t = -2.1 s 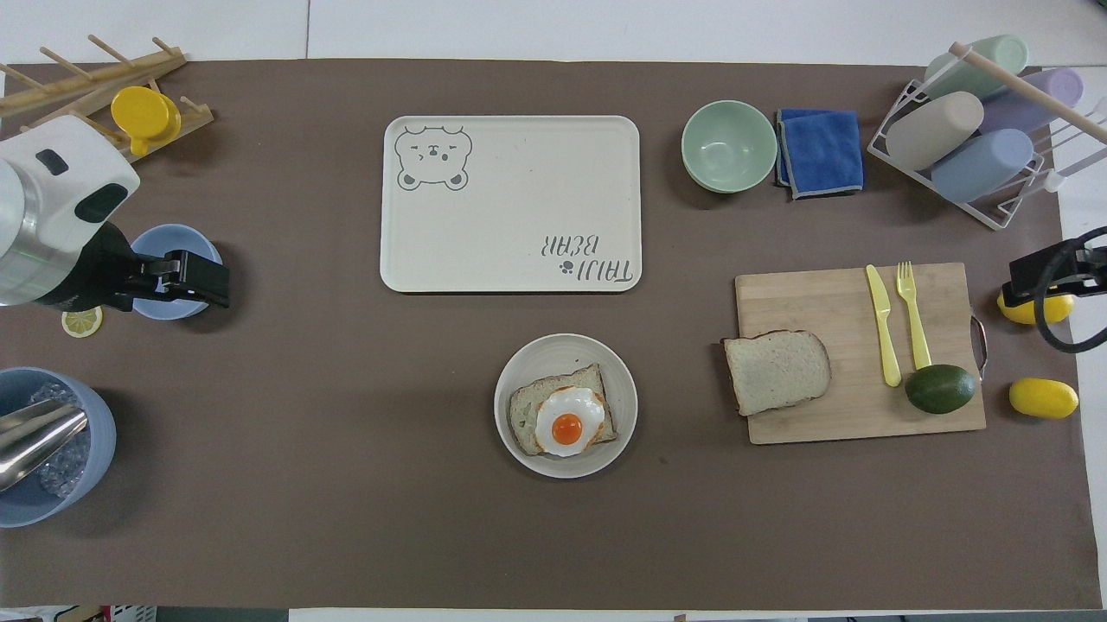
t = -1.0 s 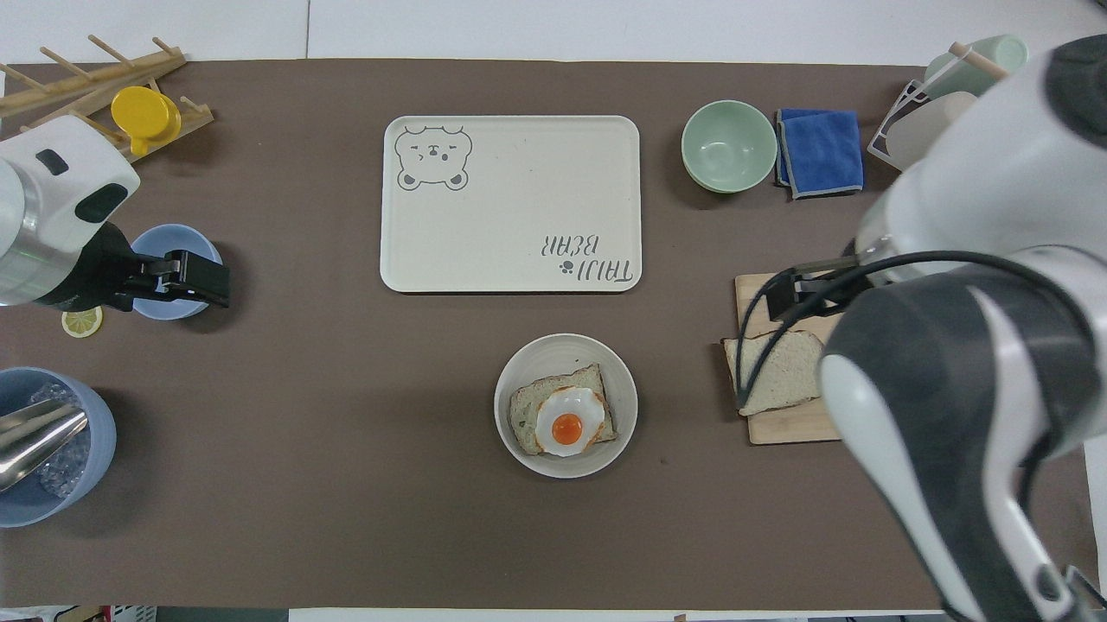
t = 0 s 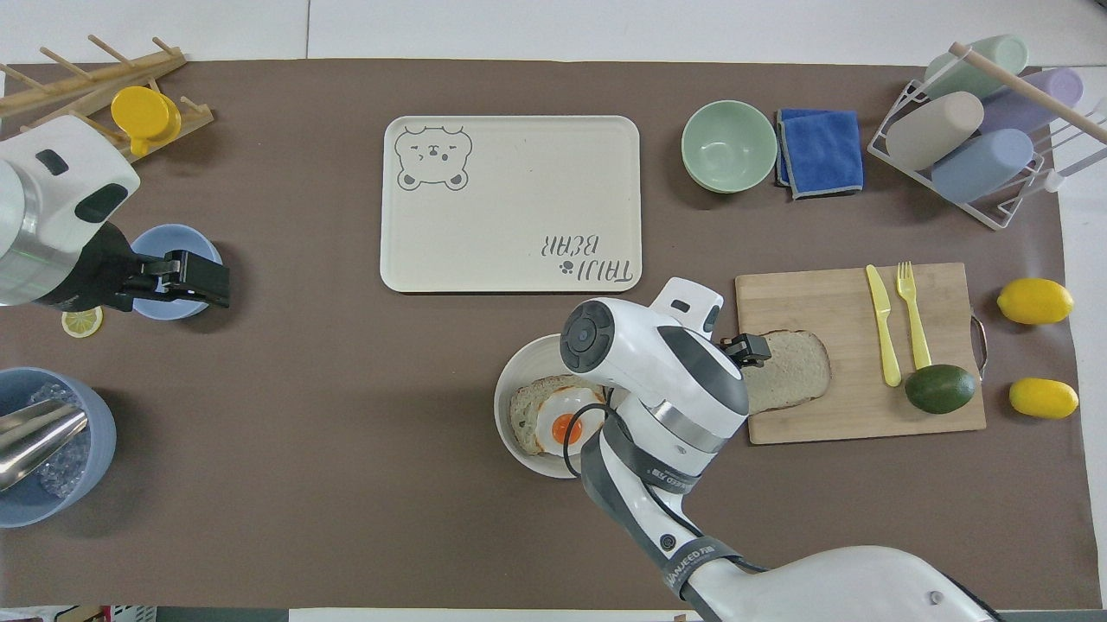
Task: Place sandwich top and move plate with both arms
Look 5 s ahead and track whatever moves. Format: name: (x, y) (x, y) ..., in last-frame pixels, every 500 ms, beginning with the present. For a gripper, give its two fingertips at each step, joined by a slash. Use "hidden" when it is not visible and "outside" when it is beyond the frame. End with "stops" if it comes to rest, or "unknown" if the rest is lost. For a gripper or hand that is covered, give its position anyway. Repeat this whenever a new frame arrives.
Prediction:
plain bread slice: (777, 371) (778, 370) (765, 356) (674, 354) (577, 386) (564, 390) stops
robot's left gripper: (218, 294)/(127, 298) (218, 294)/(127, 298) (218, 294)/(127, 298) (218, 294)/(127, 298) (213, 292)/(121, 298) (213, 293)/(122, 299) (240, 303)/(153, 309) (416, 375)/(343, 379) (502, 411)/(444, 417) (510, 413)/(471, 417) (505, 416)/(487, 418)
robot's right gripper: (756, 355)/(699, 376) (770, 370)/(727, 386) (755, 374)/(740, 380) (653, 352)/(647, 355) (545, 411)/(541, 413) (531, 417)/(499, 425) (658, 302)/(580, 304) (944, 296)/(842, 292) (1017, 315)/(918, 314) (1048, 313)/(950, 314) (1059, 310)/(961, 312)

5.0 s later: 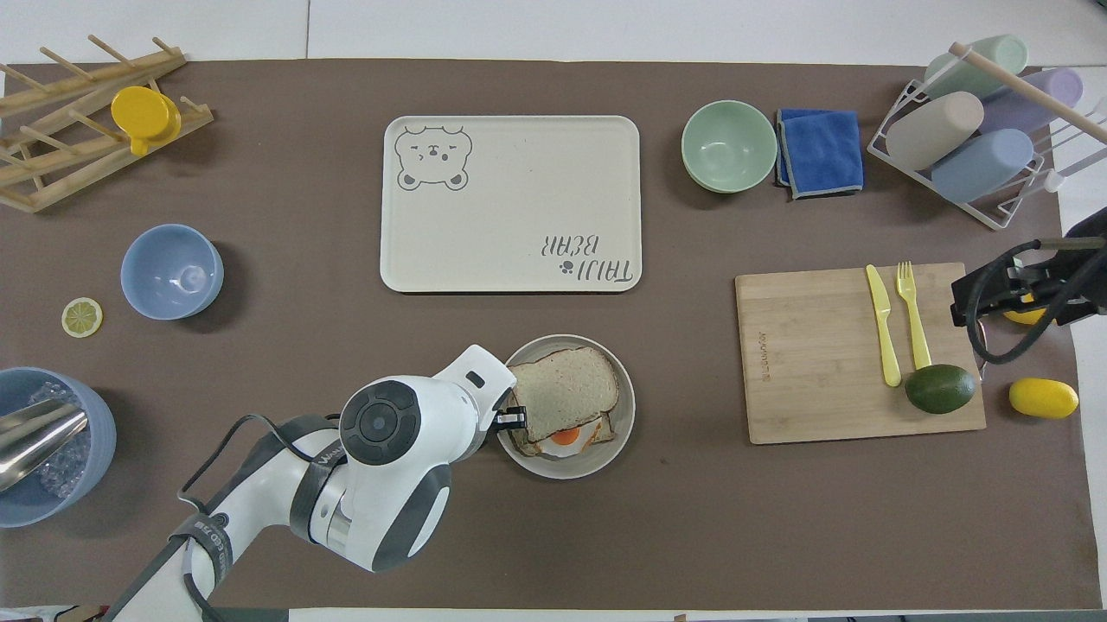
plain bread slice: (564, 390) (564, 392) (546, 305) (515, 192) (500, 173) stops
round white plate: (562, 406) (562, 408) (543, 324) (515, 213) (498, 194) (500, 201) stops
bread slice with fried egg: (562, 413) (560, 413) (540, 329) (513, 220) (496, 200) (498, 207) stops
robot's left gripper: (504, 416)/(489, 418) (501, 411)/(497, 412) (471, 336)/(468, 336) (447, 228)/(444, 229) (432, 203)/(430, 204) (435, 207)/(428, 210) (438, 188)/(389, 205) (297, 180)/(227, 200) (195, 255)/(108, 266) (192, 291)/(102, 300) (171, 289)/(76, 292)
robot's right gripper: (1060, 310)/(962, 311) (1081, 302)/(982, 300) stops

